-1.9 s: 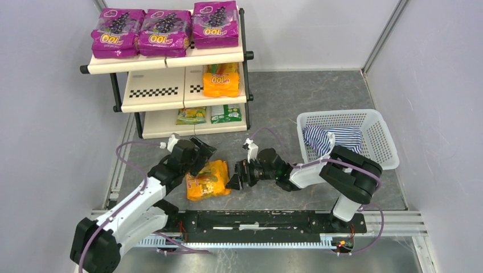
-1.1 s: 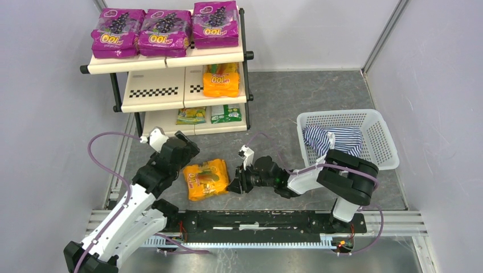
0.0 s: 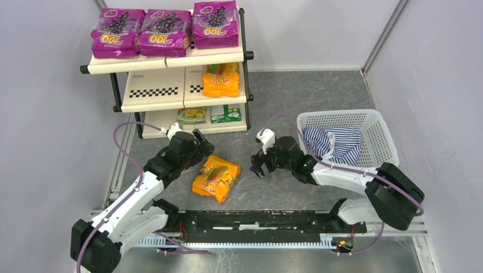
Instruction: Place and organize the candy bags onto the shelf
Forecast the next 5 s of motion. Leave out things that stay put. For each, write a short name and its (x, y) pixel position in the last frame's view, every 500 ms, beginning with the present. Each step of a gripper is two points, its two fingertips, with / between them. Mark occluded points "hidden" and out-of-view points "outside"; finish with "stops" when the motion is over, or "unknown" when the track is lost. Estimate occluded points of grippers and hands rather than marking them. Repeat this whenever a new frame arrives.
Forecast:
orange candy bag: (217, 178) (223, 181) (234, 183) (234, 181) (239, 176) (254, 151) (254, 150) (254, 150) (250, 151) (247, 152) (246, 152)
robot's left gripper: (196, 157)/(212, 146) (205, 169)/(220, 159) (232, 156)/(243, 145) (201, 150)/(214, 139) (195, 153)/(208, 141) (205, 157)/(218, 147) (214, 165)/(225, 155) (220, 168)/(229, 157) (227, 170)/(233, 158) (236, 171)/(243, 159) (242, 165)/(248, 153)
robot's right gripper: (250, 168)/(263, 154) (247, 156)/(262, 141) (239, 180)/(250, 161) (216, 203)/(225, 181) (225, 192)/(234, 172) (250, 168)/(259, 155) (249, 165)/(256, 154) (255, 161)/(256, 158) (247, 161)/(247, 161) (245, 161)/(245, 161) (243, 161)/(243, 161)

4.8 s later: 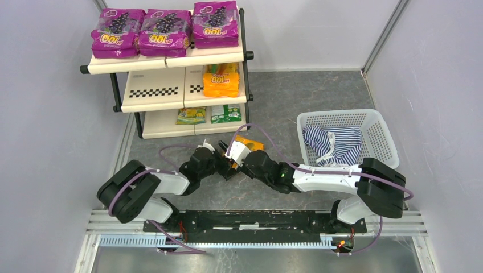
orange candy bag: (246, 152) (246, 152) (237, 155) (227, 153) (210, 134) (203, 103) (187, 88) (171, 81) (173, 79) (179, 79) (181, 80)
robot's left gripper: (242, 167)/(248, 154) (242, 162)/(246, 153) (237, 163)/(240, 157) (228, 160)/(230, 154) (213, 146)/(215, 141) (205, 109)/(210, 104) (187, 92)/(189, 86) (168, 79)/(169, 73) (177, 78)/(177, 73) (183, 81)/(183, 75) (188, 89)/(188, 78)
robot's right gripper: (243, 161)/(243, 161) (242, 160)/(242, 160) (240, 155)/(250, 143) (254, 147)/(268, 135) (263, 142)/(279, 131) (271, 143)/(288, 133) (276, 142)/(295, 132) stops

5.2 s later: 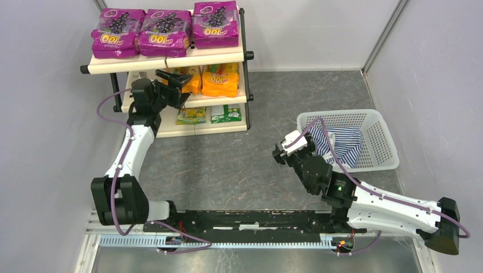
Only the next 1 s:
robot's left gripper: (189, 93)/(191, 77) (176, 103)/(185, 87) (161, 78)/(179, 77)
robot's right gripper: (276, 143)/(295, 133) (274, 144)/(295, 132) (287, 118)/(315, 105)

